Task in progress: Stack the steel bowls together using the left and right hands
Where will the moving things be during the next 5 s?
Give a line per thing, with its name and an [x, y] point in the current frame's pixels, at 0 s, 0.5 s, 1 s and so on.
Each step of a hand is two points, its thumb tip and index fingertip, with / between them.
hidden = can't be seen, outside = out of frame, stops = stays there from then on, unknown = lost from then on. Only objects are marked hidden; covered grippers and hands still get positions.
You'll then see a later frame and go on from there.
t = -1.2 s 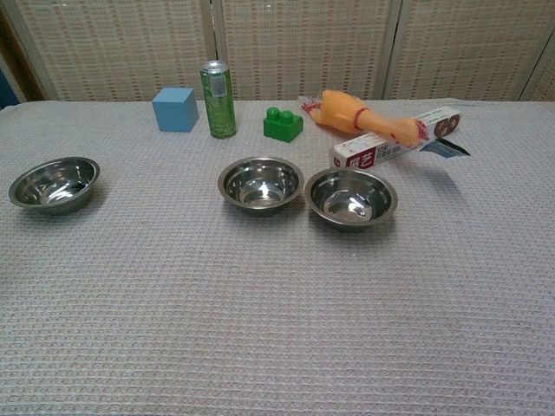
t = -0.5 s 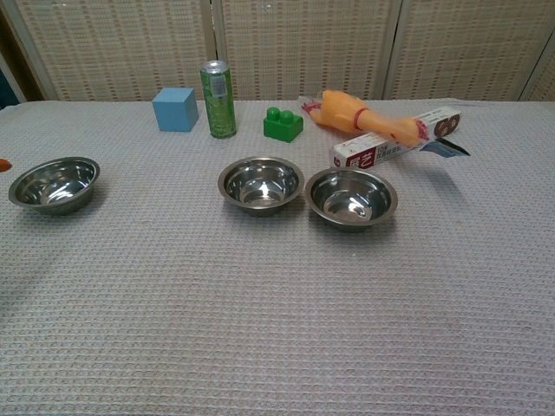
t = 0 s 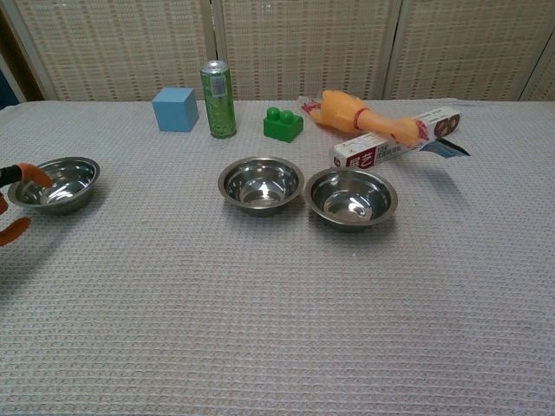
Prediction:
steel bowl: [55, 185] [55, 185] [75, 172] [154, 137] [237, 162] [248, 182] [245, 190] stops
steel bowl: [261, 185] [261, 185] [261, 185] [261, 185] [261, 185] [251, 191] [245, 194] stops
steel bowl: [351, 198] [351, 198] [351, 198] [351, 198] [351, 198] [351, 198] [351, 198] [351, 198] [351, 198] [344, 183] [299, 183]
left hand: [29, 220]/[51, 184] [45, 214]/[51, 201] [54, 193]/[55, 188] [134, 163]/[134, 157] [212, 188]/[215, 183] [224, 202]/[247, 155] [182, 196]/[203, 120] [59, 193]/[85, 109] outside outside outside
right hand: outside outside outside outside outside outside [549, 244]/[502, 130] [472, 239]/[434, 162] [392, 231]/[377, 201] [356, 223]/[355, 212] [307, 213]/[303, 200]

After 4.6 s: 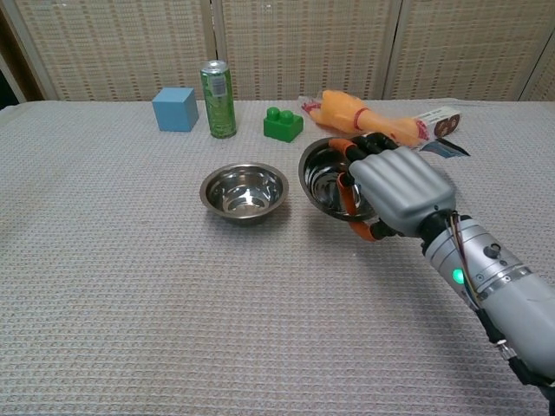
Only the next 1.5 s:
steel bowl: [343, 179] [288, 184] [244, 188] [245, 190]
right hand: [351, 222]/[352, 213] [295, 211]/[291, 197] [254, 202]/[241, 170] [265, 200]/[238, 110]

